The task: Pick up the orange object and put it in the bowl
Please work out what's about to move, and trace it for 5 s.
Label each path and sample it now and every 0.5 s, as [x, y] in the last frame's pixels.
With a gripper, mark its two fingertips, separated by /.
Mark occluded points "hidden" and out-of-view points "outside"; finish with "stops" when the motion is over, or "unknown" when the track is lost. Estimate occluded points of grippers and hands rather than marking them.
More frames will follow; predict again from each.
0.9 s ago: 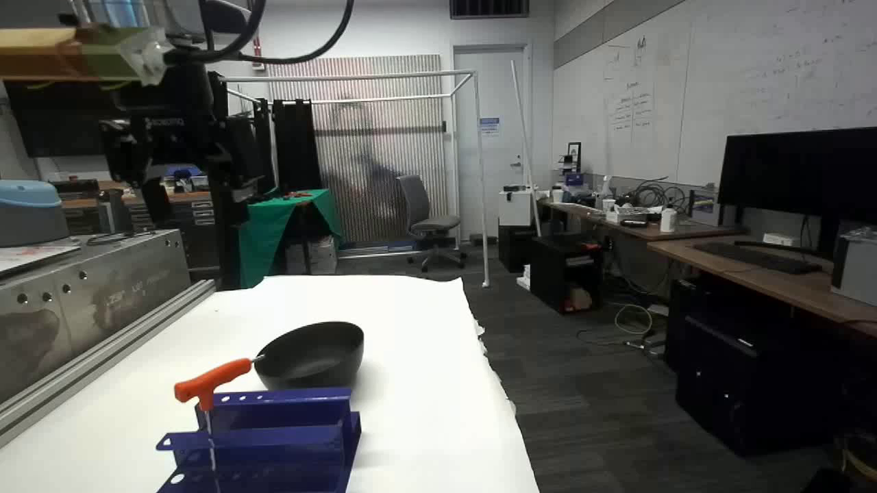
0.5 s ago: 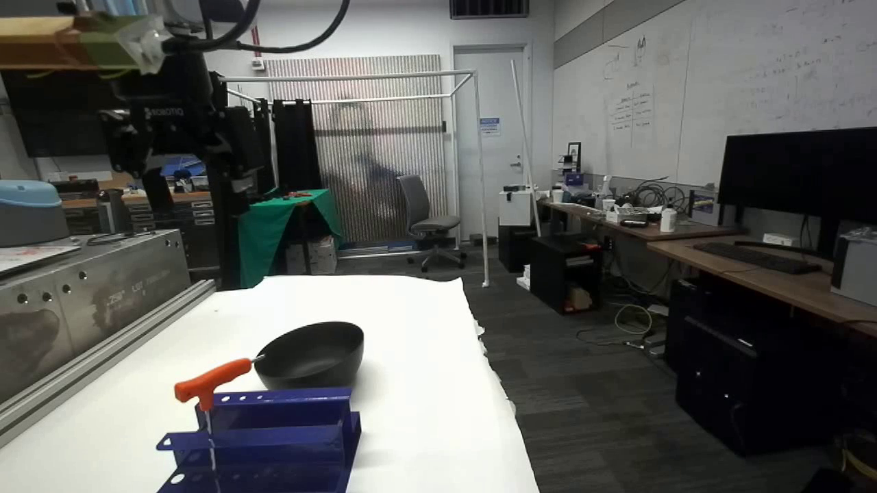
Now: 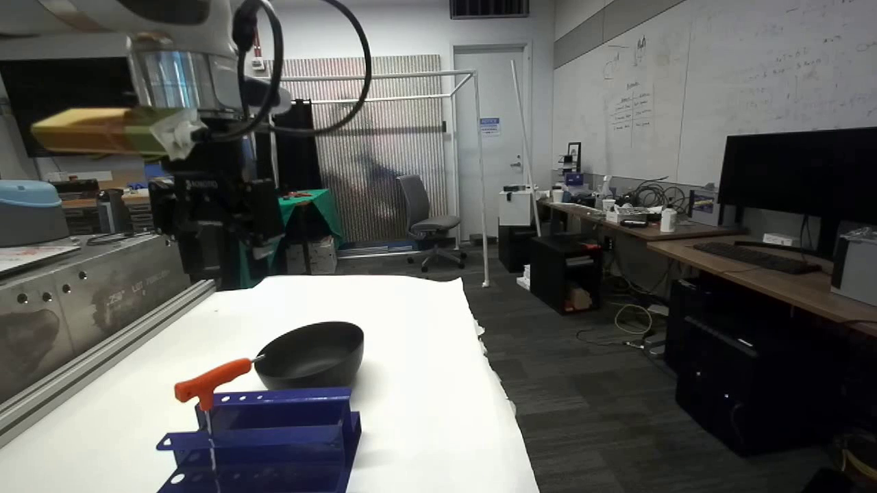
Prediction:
orange T-handle hex key: [210, 398] [210, 398] [203, 406] [187, 389] [196, 304] [249, 258] [285, 283] [299, 295] [289, 292] [299, 323] [282, 367]
gripper: [259, 279]/[199, 273] [277, 359]/[218, 351] [254, 388]/[220, 383] [212, 388]/[197, 387] [213, 269]/[198, 269] [283, 242]/[273, 239] [319, 283]/[310, 278] [312, 280]/[304, 275] [301, 286]/[292, 280] [316, 313]/[306, 305] [338, 324]/[308, 298]

